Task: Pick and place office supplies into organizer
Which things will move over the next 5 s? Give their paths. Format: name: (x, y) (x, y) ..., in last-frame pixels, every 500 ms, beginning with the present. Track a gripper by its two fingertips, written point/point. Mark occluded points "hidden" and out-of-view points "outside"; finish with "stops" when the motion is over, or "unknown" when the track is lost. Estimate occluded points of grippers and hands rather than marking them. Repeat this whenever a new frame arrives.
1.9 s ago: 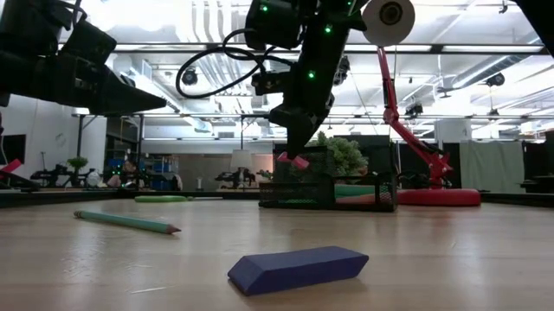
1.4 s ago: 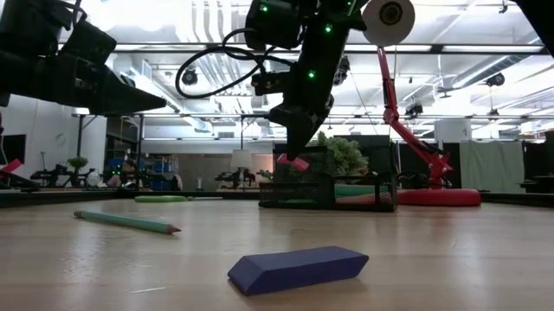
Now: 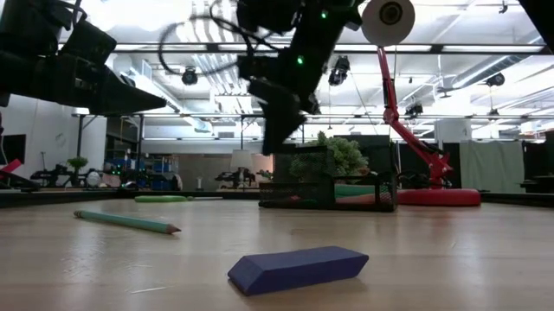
robot's left gripper: (165, 102)/(164, 101) (165, 100)/(164, 100) (169, 86)/(168, 85) stops
robot's right gripper: (266, 155)/(267, 154) (170, 66)/(171, 67) (201, 15)/(202, 17) outside outside outside/(256, 18) (341, 25)/(282, 67) (338, 108)/(294, 129) (329, 134)/(279, 152) (323, 272)/(271, 251) (342, 299)/(285, 270)

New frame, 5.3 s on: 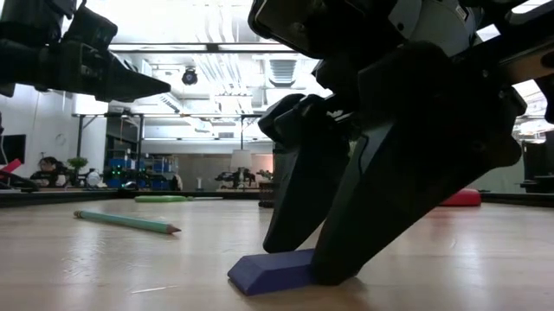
dark blue eraser: (297, 270) (289, 267) (286, 265) (298, 266) (319, 254) (312, 210) (286, 166) (270, 151) (262, 148) (260, 154) (259, 158)
robot's right gripper: (343, 300)/(292, 275) (346, 302)/(304, 282) (365, 309)/(333, 296) (363, 306)/(337, 295) (373, 268)/(346, 261) (352, 202)/(330, 201) (309, 159)/(295, 158) (289, 148)/(281, 145) (276, 143)/(272, 139) (277, 154)/(273, 149) (272, 158)/(269, 153)

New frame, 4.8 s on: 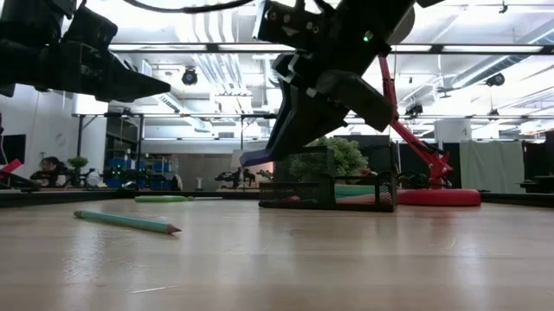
dark blue eraser: (260, 157) (259, 159) (262, 161) (267, 163) (270, 165) (270, 165) (274, 167) (279, 168) (279, 164) stops
robot's left gripper: (169, 86)/(168, 86) (169, 86)/(168, 86) (169, 86)/(168, 86) (169, 86)/(168, 86) (169, 86)/(168, 86) (168, 96)/(167, 96) (171, 74)/(170, 74) (157, 102)/(157, 101) (154, 97)/(153, 96) (154, 98)/(153, 97) (154, 103)/(154, 103)
robot's right gripper: (273, 156)/(270, 152) (270, 159)/(268, 155) (270, 161)/(269, 157) (274, 163)/(273, 159) (277, 165)/(277, 161) (278, 164)/(277, 160) (278, 164)/(277, 160) (285, 168)/(284, 164) (286, 163)/(285, 159) stops

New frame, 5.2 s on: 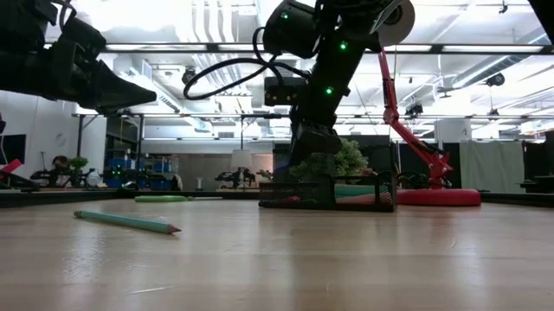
dark blue eraser: (284, 165) (285, 167) (286, 168) (289, 170) (291, 171) (293, 171) (294, 171) (294, 171) (295, 174) (296, 183) (297, 193)
robot's right gripper: (291, 164)/(290, 160) (292, 167)/(292, 163) (293, 168)/(293, 164) (293, 168)/(293, 164) (298, 170)/(297, 167) (300, 171)/(300, 167) (302, 171)/(303, 168) (302, 171)/(303, 169) (301, 173)/(302, 171) (295, 168)/(298, 167) (298, 174)/(301, 173)

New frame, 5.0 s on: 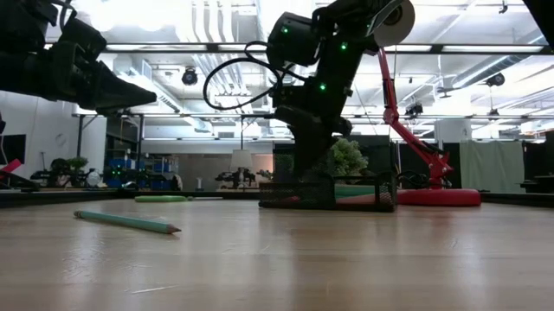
robot's left gripper: (155, 106)/(154, 106) (155, 106)/(154, 106) (155, 107)/(154, 106) (155, 106)/(154, 106) (155, 106)/(154, 106) (155, 106)/(154, 106) (155, 107)/(154, 107) (155, 108)/(154, 107) (156, 107)/(155, 107) (158, 96)/(157, 96) (167, 60)/(163, 58)
robot's right gripper: (298, 174)/(301, 173) (299, 175)/(302, 174) (297, 174)/(302, 172) (285, 164)/(292, 162) (233, 86)/(235, 91) (319, 31)/(318, 35) (371, 24)/(368, 27) (418, 34)/(415, 37) (423, 66)/(420, 68) stops

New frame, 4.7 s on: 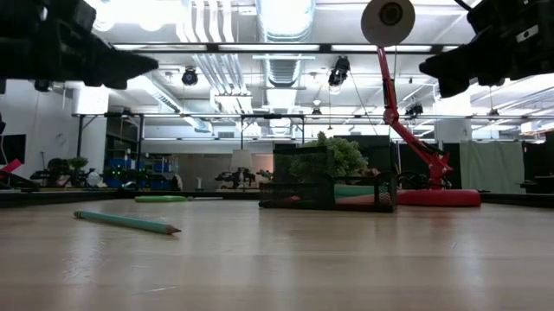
robot's left gripper: (158, 76)/(157, 75) (175, 53)/(166, 49) (204, 48)/(194, 41) (203, 90)/(192, 80) (171, 112)/(155, 98) (128, 159)/(113, 144) (108, 199)/(85, 194) (120, 184)/(93, 185) (123, 212)/(94, 219) (120, 217)/(90, 224) (117, 220)/(86, 225)

